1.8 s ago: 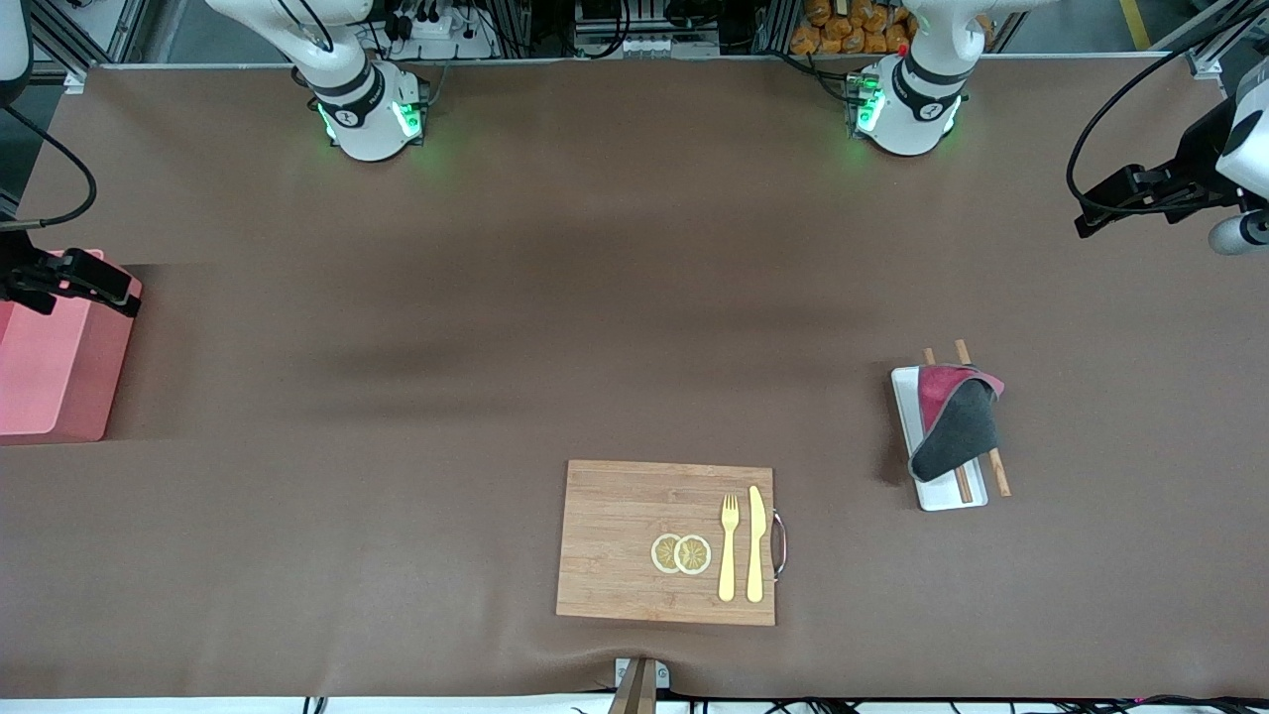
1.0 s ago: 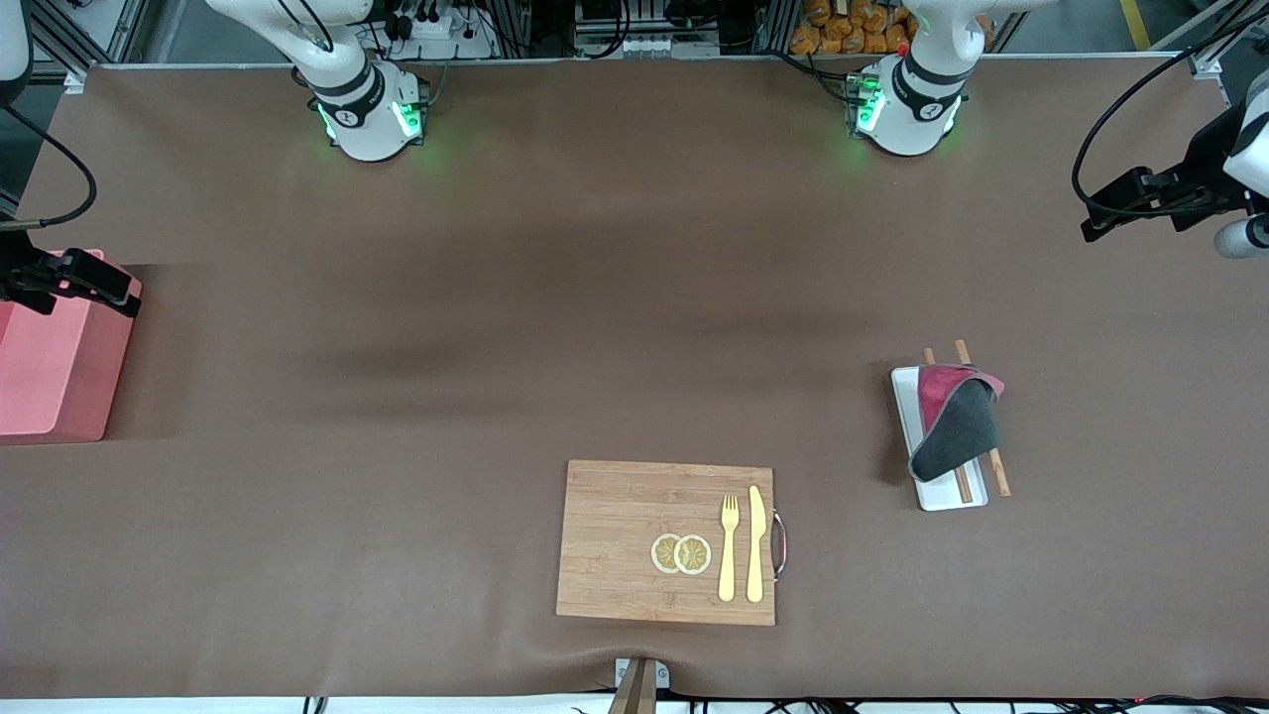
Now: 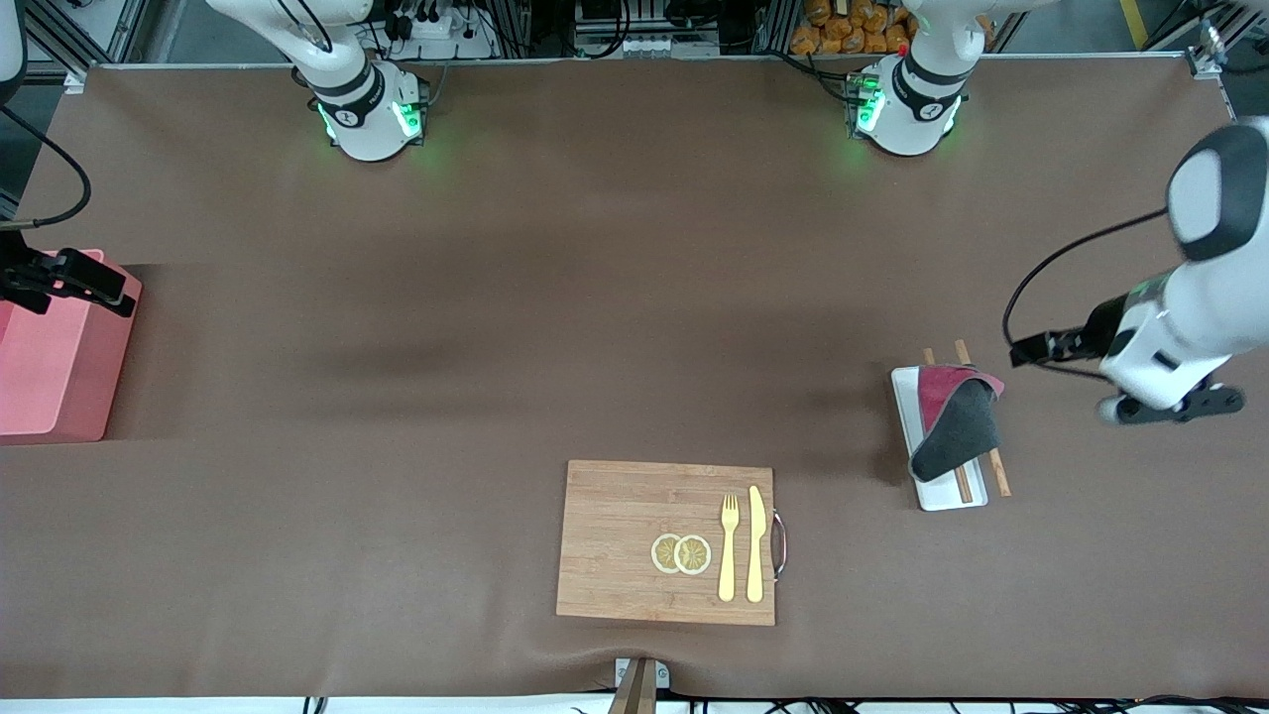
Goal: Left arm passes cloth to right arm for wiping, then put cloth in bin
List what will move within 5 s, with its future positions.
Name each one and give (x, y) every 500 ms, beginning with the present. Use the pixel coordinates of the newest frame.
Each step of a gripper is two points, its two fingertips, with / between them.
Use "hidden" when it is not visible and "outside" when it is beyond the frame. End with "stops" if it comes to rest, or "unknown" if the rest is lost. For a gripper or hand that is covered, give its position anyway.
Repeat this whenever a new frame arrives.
grey and pink cloth: (958, 418) (958, 418) (958, 418) (958, 418) (958, 419) (958, 420) (962, 423) (967, 426) (950, 419) (821, 393) (691, 380)
robot's left gripper: (1018, 358)/(1086, 349) (972, 397)/(1030, 390) (961, 409)/(1005, 404) (962, 412)/(994, 408) (967, 412)/(990, 409) (977, 412)/(990, 410) (984, 413)/(986, 413) (992, 418)/(994, 418) (975, 408)/(978, 408) (842, 378)/(844, 378) (686, 346)/(688, 345)
robot's right gripper: (49, 307)/(128, 310) (72, 307)/(146, 317) (140, 299)/(202, 323) (150, 299)/(210, 325) (157, 298)/(215, 325) (158, 297)/(216, 325) (159, 297)/(217, 324) (159, 297)/(217, 324) (176, 293)/(230, 326) (301, 279)/(338, 328) (411, 284)/(437, 342)

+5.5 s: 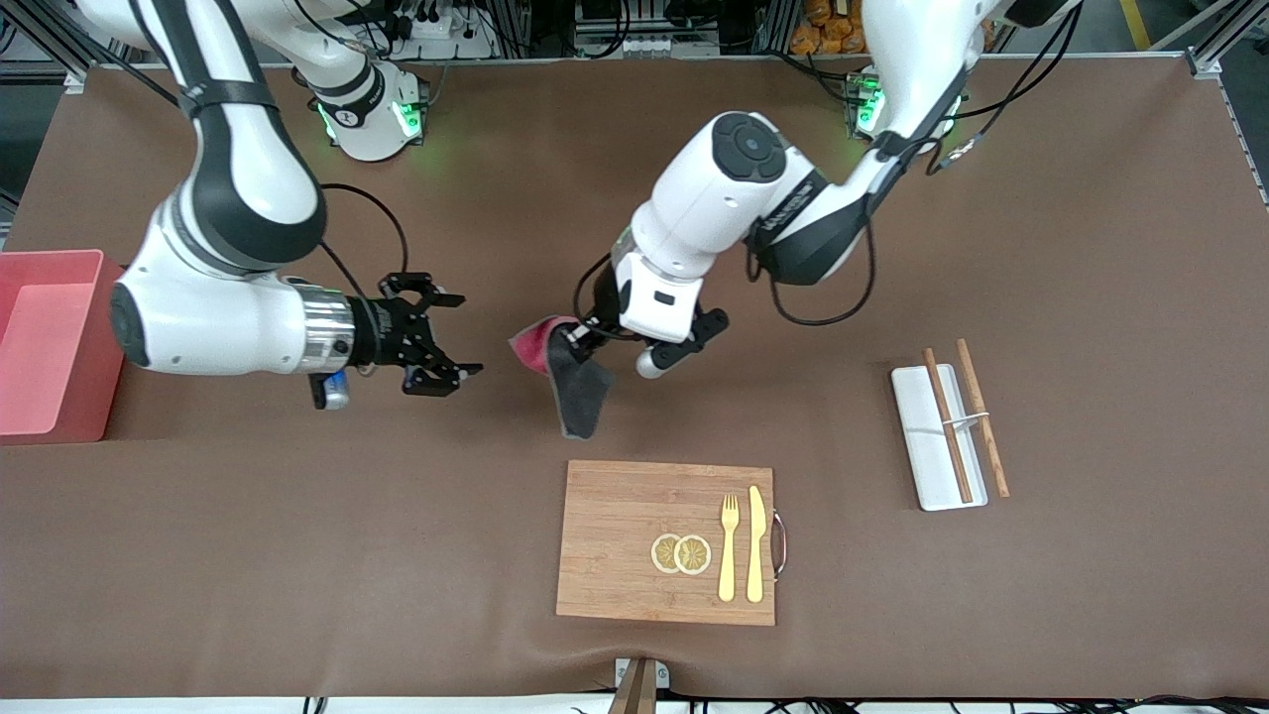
grey and pink cloth: (565, 371) (538, 372) (527, 361) (501, 365) (465, 377) (430, 399) (351, 413) (230, 413) (240, 418) (276, 424) (372, 418)
robot's left gripper: (576, 355)/(578, 354) (531, 352)/(532, 351) (524, 355)/(525, 354) (549, 373)/(574, 346) (725, 391)/(776, 351) (865, 390)/(923, 356) (976, 375)/(1042, 351) (1049, 336)/(1126, 322) (1081, 295)/(1163, 286) (1082, 279)/(1163, 269) (1083, 274)/(1164, 264)
robot's right gripper: (465, 303)/(481, 365) (535, 326)/(548, 386) (549, 353)/(552, 367) (525, 355)/(527, 361) (470, 373)/(472, 378) (431, 396)/(434, 400) (375, 403)/(378, 407) (231, 402)/(235, 404) (199, 407)/(204, 408) (282, 415)/(286, 418) (391, 408)/(394, 412)

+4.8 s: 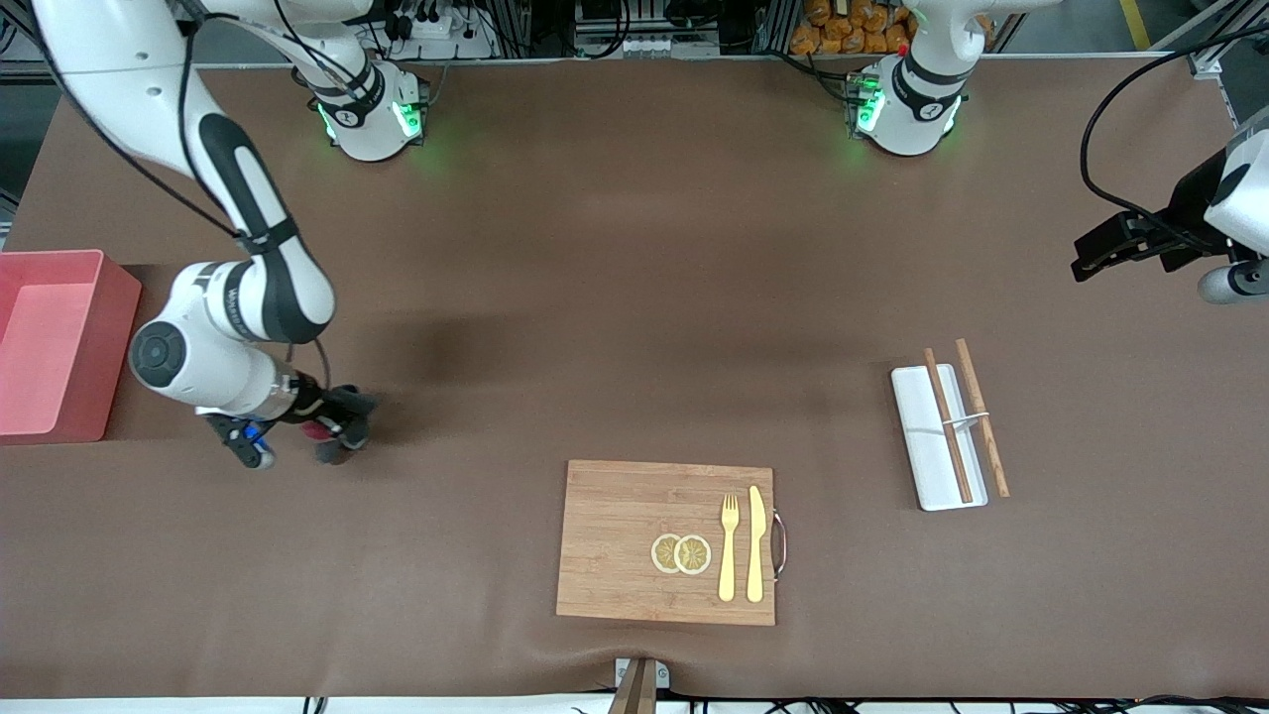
grey and pink cloth: (339, 424) (404, 408) (258, 402) (73, 376) (4, 360) (15, 372) (26, 369) stops
robot's right gripper: (342, 414)/(346, 417) (424, 402)/(427, 406) (275, 393)/(278, 397) (78, 368)/(84, 370) outside outside/(3, 360) outside/(13, 352) outside/(9, 332) (32, 317)/(99, 320) (115, 305)/(187, 317) (43, 284)/(119, 296)

